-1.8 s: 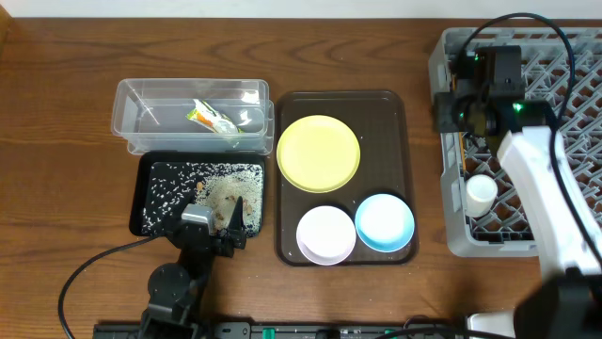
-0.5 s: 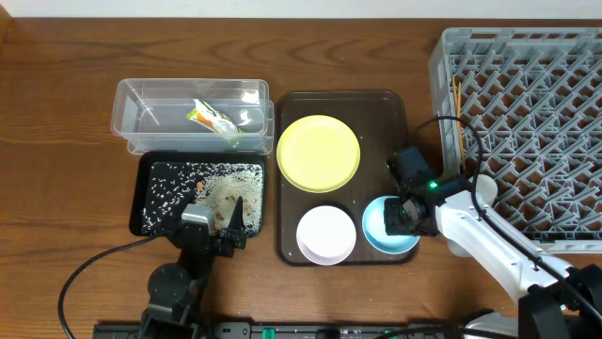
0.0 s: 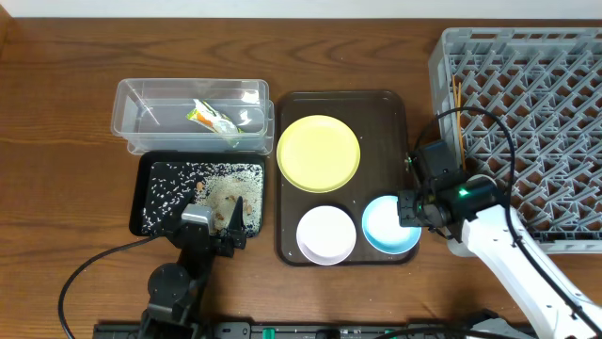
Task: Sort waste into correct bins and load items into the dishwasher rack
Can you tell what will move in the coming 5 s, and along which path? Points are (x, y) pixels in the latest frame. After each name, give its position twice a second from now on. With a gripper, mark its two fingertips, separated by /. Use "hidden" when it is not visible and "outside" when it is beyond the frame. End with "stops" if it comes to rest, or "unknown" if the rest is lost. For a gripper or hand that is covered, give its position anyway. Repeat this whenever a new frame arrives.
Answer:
light blue bowl: (391, 225) (385, 222) (445, 175) (508, 136) (535, 132) (514, 132) (499, 139) (487, 147) stops
pale pink bowl: (325, 235) (325, 235) (325, 235) (325, 235) (325, 235) (325, 235) (325, 235) (325, 235) (326, 236) (337, 234) (408, 137)
robot's right gripper: (404, 210)/(425, 209) (412, 226)/(414, 226) (454, 169)/(454, 169) (570, 147)/(570, 147) (554, 138)/(554, 138) (522, 136)/(522, 136) (490, 152)/(501, 151) (403, 156)/(431, 154) (341, 228)/(362, 220) (358, 236)/(358, 236) (450, 127)/(450, 127)

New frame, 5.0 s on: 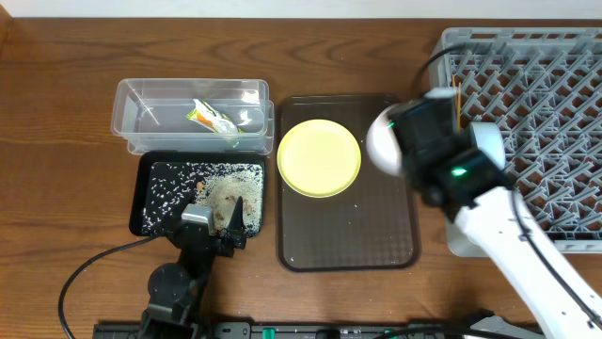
pale pink bowl: (401, 140) (508, 89) (525, 87) (487, 80) (502, 74) (504, 85) (478, 97) (474, 99) (474, 99) (474, 99) hidden
yellow plate: (319, 158) (319, 158) (319, 158) (319, 158) (319, 158) (319, 158) (319, 158) (319, 158) (320, 162) (350, 152) (459, 99)
robot's right gripper: (438, 138)/(438, 138) (545, 81)/(545, 81) (540, 95)/(540, 95) (499, 88)/(501, 88) (531, 80)/(531, 80) (517, 89)/(517, 89) (464, 97)/(489, 90) (397, 113)/(427, 103) (355, 173)/(361, 173) (386, 157)/(386, 157) (585, 86)/(585, 86)

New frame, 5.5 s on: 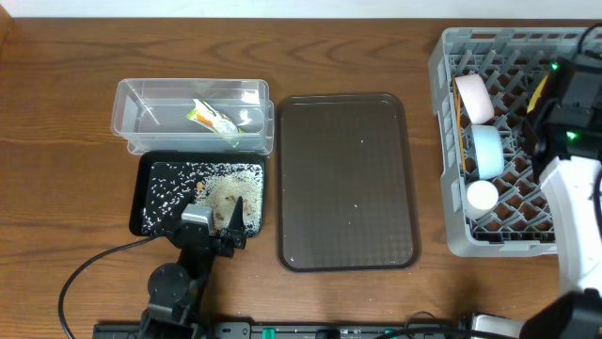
yellow plate: (550, 113) (527, 121) hidden (537, 131) stops
robot's right gripper: outside (577, 107)/(584, 107) (542, 104)/(587, 107) (411, 117)/(469, 107) (367, 177)/(419, 151) (371, 192)/(421, 165) (403, 190)/(456, 171) (404, 216)/(450, 201) (402, 207)/(446, 193) stops

